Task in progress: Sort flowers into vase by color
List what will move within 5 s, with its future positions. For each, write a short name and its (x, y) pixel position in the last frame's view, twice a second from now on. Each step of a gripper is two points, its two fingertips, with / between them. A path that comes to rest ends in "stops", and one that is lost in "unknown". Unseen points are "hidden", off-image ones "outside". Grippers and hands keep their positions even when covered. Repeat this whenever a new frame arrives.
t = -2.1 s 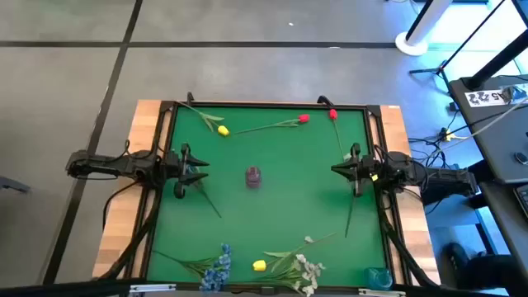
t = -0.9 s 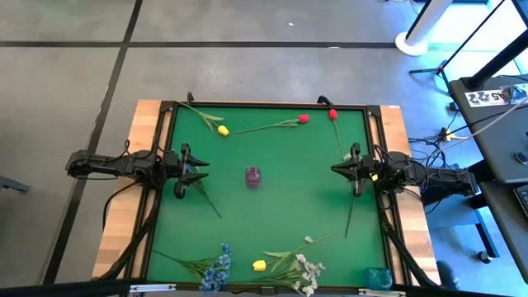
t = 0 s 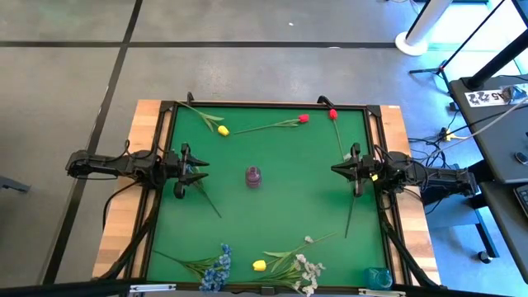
red tulip with bare stem: (339, 144) (339, 144) (339, 144) (339, 144) (339, 144) (339, 144) (338, 147) (314, 176) (318, 185) (314, 180) (308, 173)
robot's right gripper: (331, 170)/(331, 168) (331, 170)/(331, 168) (332, 162)/(332, 161) (317, 148)/(318, 147) (329, 134)/(334, 132) (337, 143)/(345, 141) (334, 152)/(335, 152) (321, 180)/(322, 179) (301, 172)/(306, 167) (300, 172)/(304, 167) (299, 169)/(301, 167)

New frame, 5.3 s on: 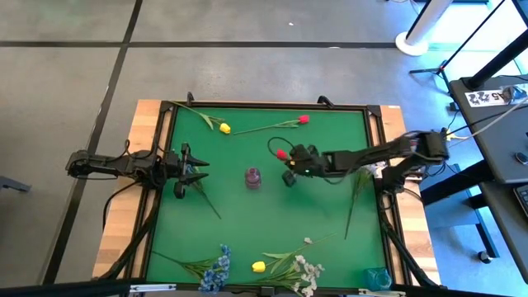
red tulip with bare stem: (304, 168) (284, 157) (263, 147) (253, 153) (246, 160) (242, 160) stops
red tulip with leaves: (276, 125) (276, 125) (276, 125) (276, 125) (276, 125) (276, 125) (276, 125) (276, 125) (282, 131) (296, 145) (322, 167)
robot's right gripper: (284, 163)/(285, 162) (285, 140)/(285, 140) (258, 136)/(259, 135) (250, 141)/(250, 141) (248, 157)/(252, 150) (289, 141)/(298, 133) (292, 116)/(302, 118) (290, 120)/(296, 124) (291, 116)/(295, 119) (293, 113)/(294, 113) (316, 167)/(317, 167)

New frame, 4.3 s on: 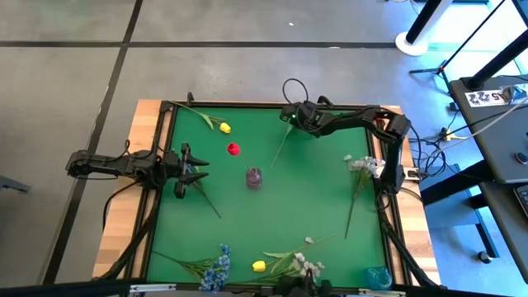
red tulip with leaves: (286, 135) (312, 158) (323, 191) (317, 202) (300, 193) (270, 183) (261, 168) (252, 153) (246, 163) (243, 167) (243, 167)
robot's right gripper: (293, 116)/(294, 116) (302, 144)/(302, 144) (306, 186)/(308, 184) (305, 192)/(308, 189) (280, 178)/(281, 178) (258, 168)/(258, 168) (245, 139)/(246, 138) (246, 144)/(246, 143) (248, 168)/(252, 158) (275, 233)/(276, 218) (302, 289)/(303, 274)

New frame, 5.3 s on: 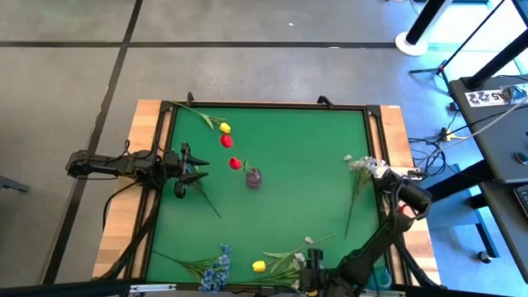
white flower sprig: (289, 274) (289, 271) (303, 225) (293, 194) (284, 193) stops
yellow tulip: (288, 255) (288, 255) (287, 247) (287, 245) (287, 245) (287, 245) (287, 245) (287, 245) (287, 245) (285, 244) (279, 240)
robot's right gripper: (298, 286)/(298, 271) (299, 270)/(298, 269) (307, 217)/(306, 216) (296, 176)/(295, 176) (282, 176)/(276, 172) (274, 206)/(283, 195) (274, 216)/(282, 208) (288, 256)/(286, 244) (278, 253)/(278, 244) (275, 247)/(275, 245) (269, 245)/(269, 244)

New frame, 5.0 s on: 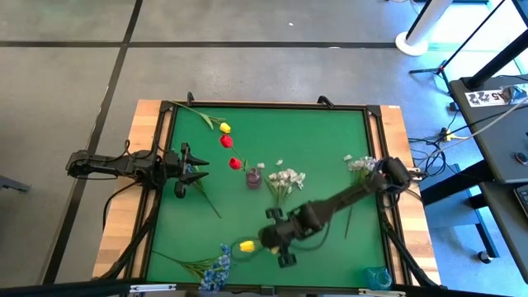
white flower sprig: (282, 194) (281, 194) (277, 186) (287, 179) (301, 172) (314, 165) (317, 165) stops
yellow tulip: (279, 240) (272, 224) (267, 204) (278, 204) (294, 209) (309, 214) (316, 215) (323, 216) (329, 217) (346, 232) (372, 251)
white flower sprig: (360, 183) (360, 183) (360, 183) (358, 168) (357, 150) (355, 131) stops
robot's right gripper: (269, 245)/(269, 244) (265, 230)/(265, 229) (264, 203)/(263, 202) (291, 242)/(290, 242) (289, 244)/(288, 244) (303, 217)/(303, 216) (330, 225)/(326, 216) (329, 215)/(326, 207) (327, 216)/(326, 213) (325, 240)/(325, 240) (370, 254)/(370, 253)

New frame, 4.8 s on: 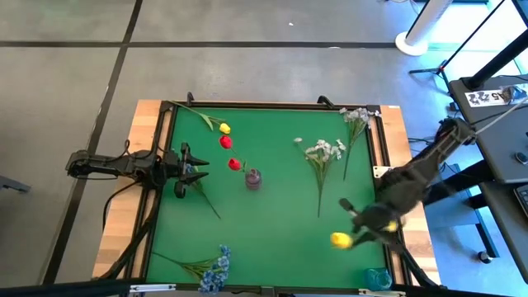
white flower sprig: (321, 166) (321, 166) (321, 166) (321, 166) (321, 166) (321, 166) (321, 166) (321, 165) (321, 164) (310, 164) (319, 204)
yellow tulip: (356, 242) (395, 266) (392, 275) (388, 281) (385, 284) stops
robot's right gripper: (346, 250)/(345, 249) (400, 282)/(399, 282) (402, 292)/(401, 292) (397, 293)/(392, 289) (392, 279)/(382, 269) (362, 202)/(361, 192) (335, 175)/(341, 170) (319, 168)/(326, 163) (318, 163)/(325, 160) (310, 164)/(311, 163) (314, 196)/(314, 196)

